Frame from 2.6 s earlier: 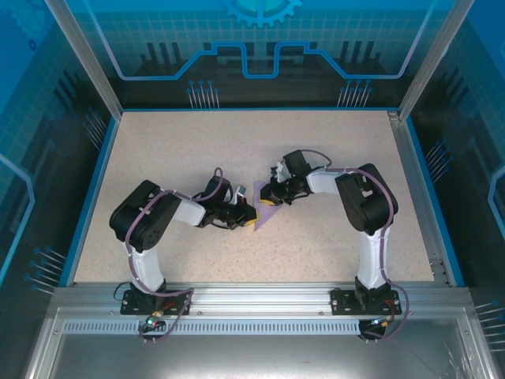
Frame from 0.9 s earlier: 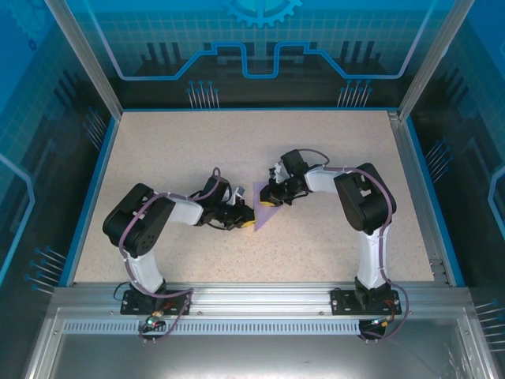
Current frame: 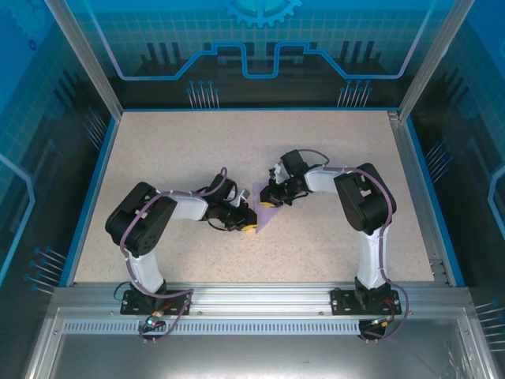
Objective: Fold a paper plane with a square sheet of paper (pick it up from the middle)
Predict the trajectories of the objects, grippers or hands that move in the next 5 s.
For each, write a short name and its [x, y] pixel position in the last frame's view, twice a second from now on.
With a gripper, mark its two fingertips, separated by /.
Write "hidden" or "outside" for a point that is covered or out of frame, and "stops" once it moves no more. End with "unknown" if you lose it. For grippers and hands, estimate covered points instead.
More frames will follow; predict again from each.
robot's left gripper: [256, 226]/[258, 225] [256, 228]/[256, 228] [250, 226]/[252, 225] [253, 211]/[254, 210] [263, 216]/[264, 215] [260, 226]/[262, 226] [254, 236]/[254, 236] [260, 215]/[260, 215] stops

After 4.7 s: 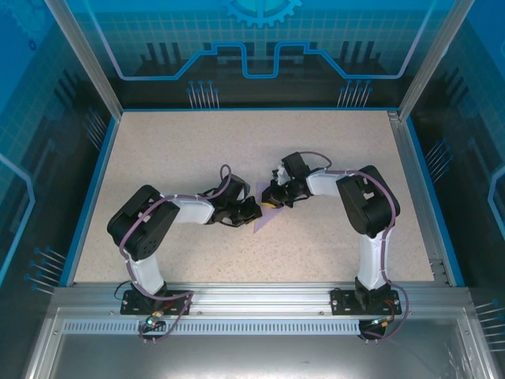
robot's left gripper: [261, 216]/[261, 216] [260, 218]/[260, 218] [260, 218]/[260, 218] [260, 217]/[260, 217] [261, 217]/[261, 217] [261, 217]/[261, 217] [256, 224]/[258, 224] [262, 220]/[263, 219] [250, 237]/[251, 236] [254, 206]/[260, 203] [254, 211]/[262, 209]
robot's right gripper: [262, 204]/[263, 204] [268, 195]/[270, 196] [265, 202]/[266, 203] [276, 187]/[277, 188] [286, 175]/[287, 177] [266, 203]/[267, 203] [267, 203]/[268, 203] [267, 203]/[268, 203] [267, 203]/[268, 203] [270, 196]/[274, 197] [282, 205]/[288, 208]

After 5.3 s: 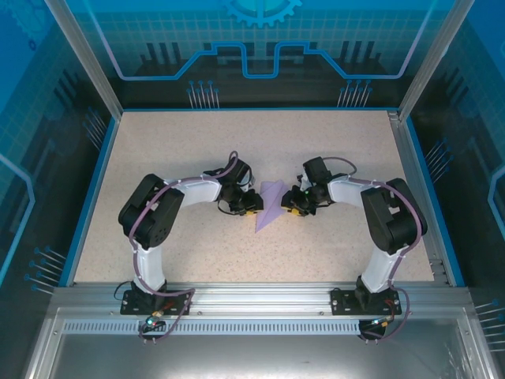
purple sheet of paper: [271, 201] [270, 201] [268, 201] [267, 201] [266, 201] [267, 201] [267, 201] [277, 195] [287, 189] [259, 211] [258, 208]
robot's left gripper: [256, 212]/[261, 210] [256, 212]/[259, 212] [256, 212]/[258, 212] [256, 212]/[258, 212] [254, 212]/[257, 211] [255, 212]/[258, 211] [254, 213]/[257, 212] [243, 208]/[248, 206] [223, 210]/[229, 207] [207, 209]/[214, 203] [224, 207]/[231, 202]
robot's right gripper: [282, 207]/[289, 211] [281, 206]/[287, 210] [271, 198]/[279, 203] [262, 201]/[269, 205] [268, 201]/[278, 205] [266, 200]/[277, 206] [267, 199]/[271, 201] [271, 187]/[271, 187] [286, 182]/[286, 182] [243, 219]/[258, 210] [267, 203]/[271, 203]

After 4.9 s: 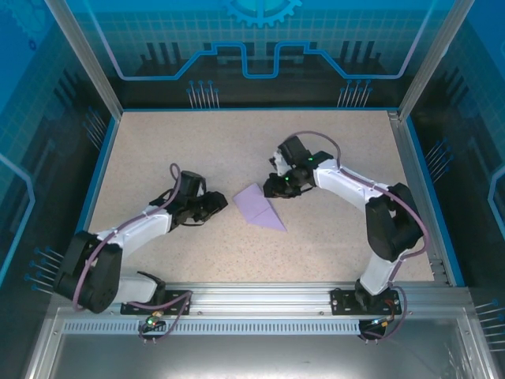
robot's left gripper: [218, 209]/[225, 204] [235, 211]/[243, 206] [239, 211]/[248, 204] [246, 207]/[254, 199] [249, 198]/[249, 198] stops
robot's right gripper: [265, 196]/[270, 196] [263, 210]/[266, 211] [268, 211]/[271, 212] [268, 209]/[271, 212] [267, 206]/[272, 210] [252, 218]/[260, 210] [258, 221]/[263, 210] [255, 220]/[262, 207] [259, 220]/[264, 208] stops

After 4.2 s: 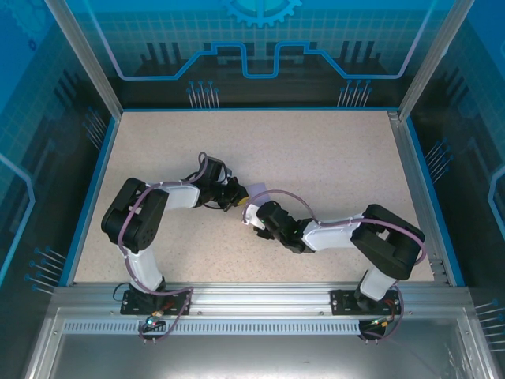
robot's left gripper: [248, 198]/[248, 198] [248, 198]/[248, 198] [248, 198]/[248, 198] [248, 199]/[248, 199] [247, 200]/[248, 199] [237, 190]/[244, 182] [233, 194]/[241, 186] [238, 196]/[244, 190] [251, 200]/[256, 196] [259, 201]/[265, 196] [261, 203]/[266, 198]

